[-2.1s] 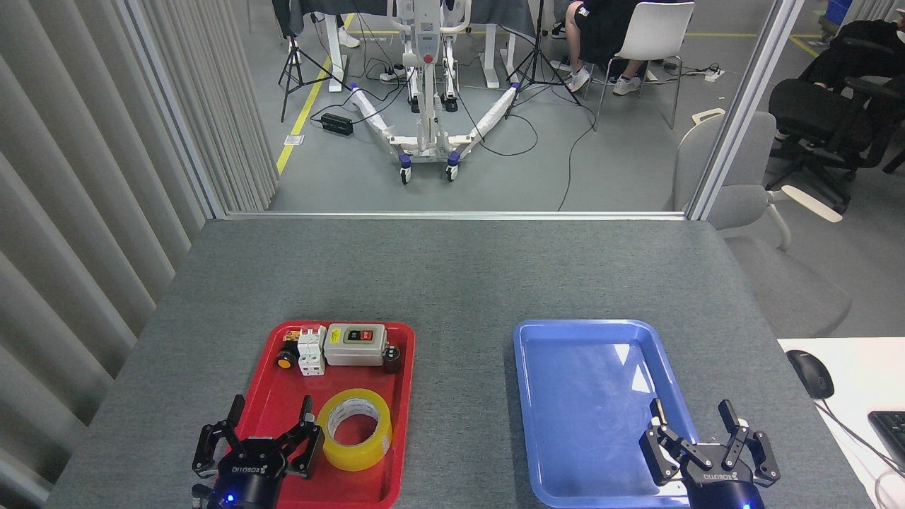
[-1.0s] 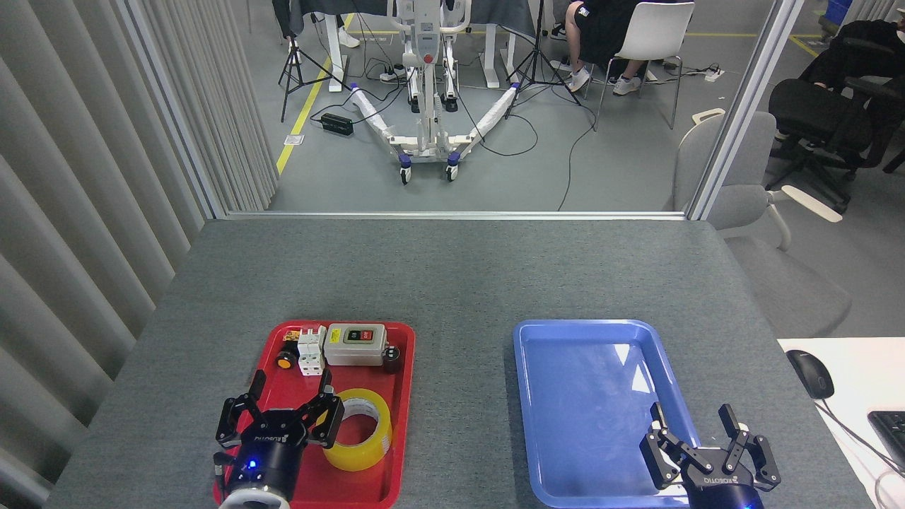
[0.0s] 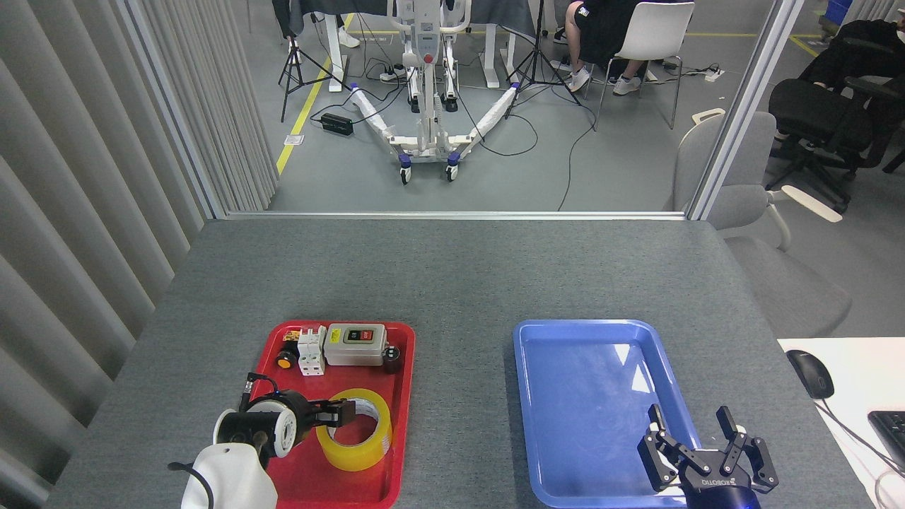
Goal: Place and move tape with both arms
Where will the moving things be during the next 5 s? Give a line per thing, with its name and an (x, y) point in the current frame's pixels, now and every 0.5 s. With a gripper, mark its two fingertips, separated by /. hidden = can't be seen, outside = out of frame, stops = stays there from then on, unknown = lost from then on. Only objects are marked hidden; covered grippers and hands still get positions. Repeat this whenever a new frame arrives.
yellow tape roll: (353, 430) (353, 430) (353, 430) (353, 430) (348, 431) (363, 397) (418, 376) (518, 469) (555, 502) stops
robot's left gripper: (287, 403)/(342, 402) (274, 418)/(329, 417) (281, 418)/(335, 418) (293, 422)/(338, 423) (313, 424)/(324, 425) (334, 381)/(334, 381) (403, 367)/(403, 367) (525, 483)/(525, 483) outside outside outside
robot's right gripper: (718, 407)/(655, 406) (718, 408)/(654, 406) (719, 407)/(655, 406) (718, 407)/(654, 406) (722, 407)/(658, 405) (727, 405)/(661, 406) (731, 394)/(665, 397) (667, 394)/(635, 414) (665, 423)/(647, 458) (629, 442)/(616, 490) (615, 448)/(602, 501)

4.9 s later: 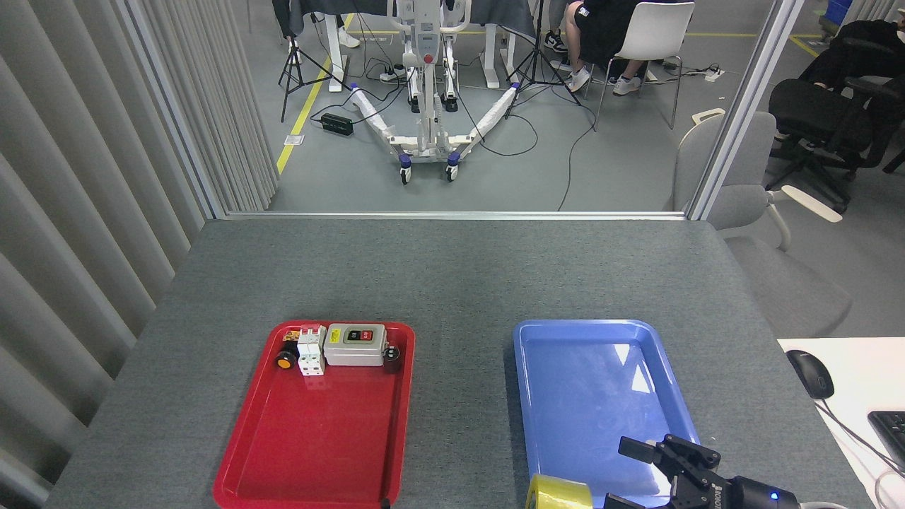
yellow tape roll: (559, 506) (554, 506) (552, 506) (537, 489) (528, 471) (526, 468) (528, 469) (525, 467) (522, 464) (549, 451) (636, 407)
robot's left gripper: outside outside outside (532, 477)/(532, 477) (528, 470)/(528, 470) (530, 470)/(530, 470) (529, 468)/(529, 468) (526, 469)/(526, 470) (507, 467)/(511, 472) (494, 455)/(497, 460) (383, 378)/(396, 375)
robot's right gripper: (617, 447)/(604, 499) (595, 460)/outside (594, 460)/outside (573, 446)/(558, 506) (557, 407)/(539, 461) (524, 403)/(507, 451) (522, 414)/(511, 442) (521, 423)/(514, 440) (519, 425)/(515, 436) (525, 423)/(520, 435) (644, 379)/(638, 383)

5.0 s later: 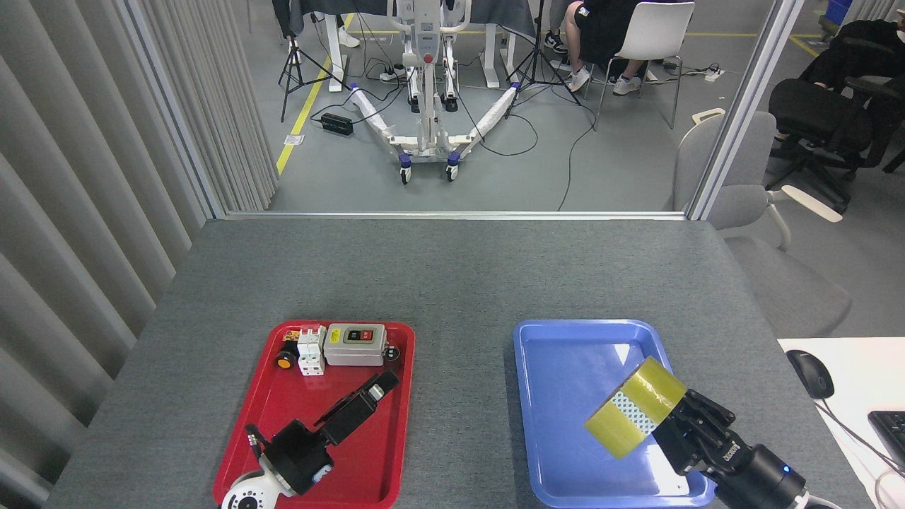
yellow tape roll: (636, 407) (674, 369) (637, 372) (616, 385) (606, 391) stops
robot's left gripper: (384, 378)/(396, 375) (293, 358)/(353, 362) (292, 389)/(354, 386) (290, 389)/(352, 384) (302, 400)/(363, 400) (294, 398)/(357, 403) (289, 396)/(352, 403) (290, 394)/(353, 401) (288, 395)/(351, 401) (286, 395)/(349, 402) (284, 401)/(347, 407)
robot's right gripper: (644, 379)/(638, 383) (694, 366)/(689, 365) (663, 375)/(657, 374) (640, 395)/(633, 394) (644, 399)/(617, 392) (646, 381)/(596, 372) (692, 321)/(637, 322) (724, 361)/(662, 364) (739, 401)/(675, 398) (706, 413)/(644, 417) (699, 408)/(638, 413)

